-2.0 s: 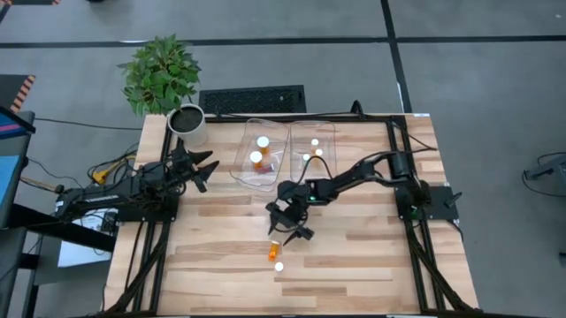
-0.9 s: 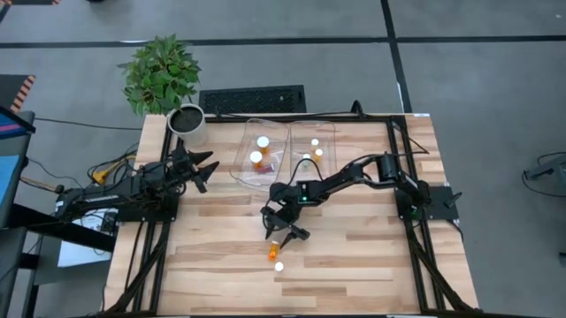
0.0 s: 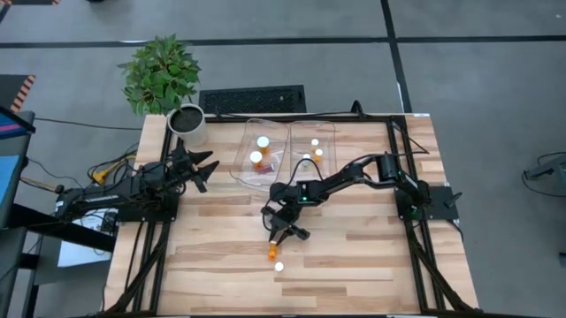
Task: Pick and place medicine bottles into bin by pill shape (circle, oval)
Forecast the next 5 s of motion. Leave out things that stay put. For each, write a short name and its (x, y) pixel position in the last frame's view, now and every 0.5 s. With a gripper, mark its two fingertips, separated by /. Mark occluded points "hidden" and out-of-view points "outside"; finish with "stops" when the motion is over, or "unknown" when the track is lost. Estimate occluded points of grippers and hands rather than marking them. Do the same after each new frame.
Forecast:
small orange pill bottle: (272, 251) (272, 251) (269, 239) (267, 228) (266, 181) hidden hidden hidden hidden hidden hidden
robot's right gripper: (276, 246)/(270, 241) (276, 245)/(271, 241) (272, 235)/(268, 231) (271, 231)/(266, 226) (275, 169)/(273, 162) (275, 145)/(273, 140) (277, 149)/(274, 144) (279, 150)/(276, 145) (280, 149)/(277, 144) (283, 142)/(278, 138) (283, 142)/(278, 139)

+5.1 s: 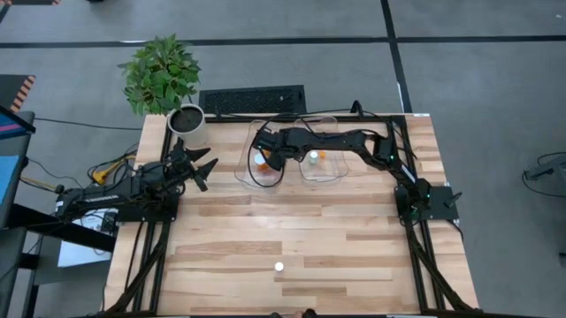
robot's right gripper: (283, 142)/(278, 139) (284, 142)/(277, 139) (284, 142)/(277, 138) (284, 142)/(276, 136) (285, 165)/(281, 153) (299, 239)/(293, 228) (282, 275)/(275, 261) stops

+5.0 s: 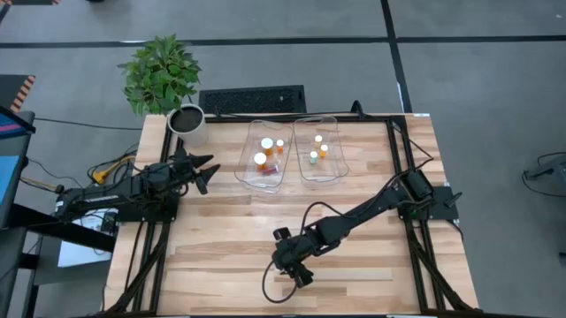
robot's right gripper: (281, 274)/(275, 260) (280, 274)/(275, 261) (280, 274)/(274, 261) (278, 278)/(273, 266) (283, 273)/(278, 261) (282, 272)/(277, 262) (281, 270)/(278, 264) (288, 249)/(284, 242) (314, 157)/(314, 148) (323, 146)/(325, 139) (319, 158)/(320, 152)

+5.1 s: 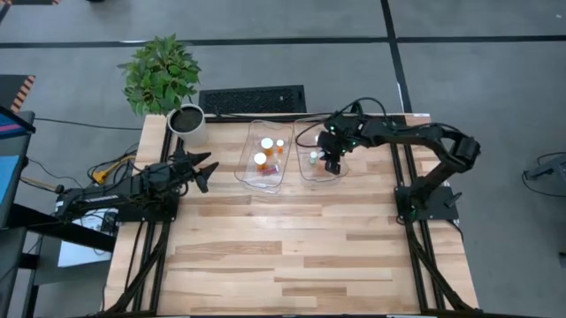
robot's left gripper: (212, 154)/(219, 163) (211, 153)/(218, 162) (211, 153)/(218, 162) (211, 153)/(218, 162) (211, 152)/(218, 161) (206, 146)/(211, 156) (213, 157)/(217, 168) (215, 162)/(218, 173) (221, 167)/(223, 178) stops
robot's right gripper: (319, 159)/(320, 153) (321, 161)/(322, 155) (322, 162)/(323, 156) (323, 163)/(324, 155) (324, 160)/(325, 152) (341, 144)/(341, 134) (351, 161)/(351, 151) (347, 182)/(345, 172) (349, 187)/(347, 177) (360, 184)/(358, 173) (354, 183)/(354, 174)

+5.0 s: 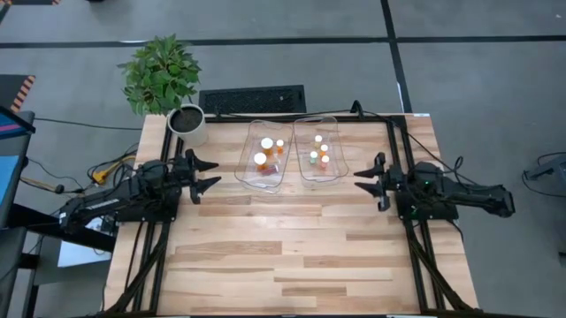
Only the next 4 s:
robot's left gripper: (219, 165)/(221, 177) (218, 163)/(221, 175) (221, 171)/(222, 185) (222, 184)/(220, 199) stops

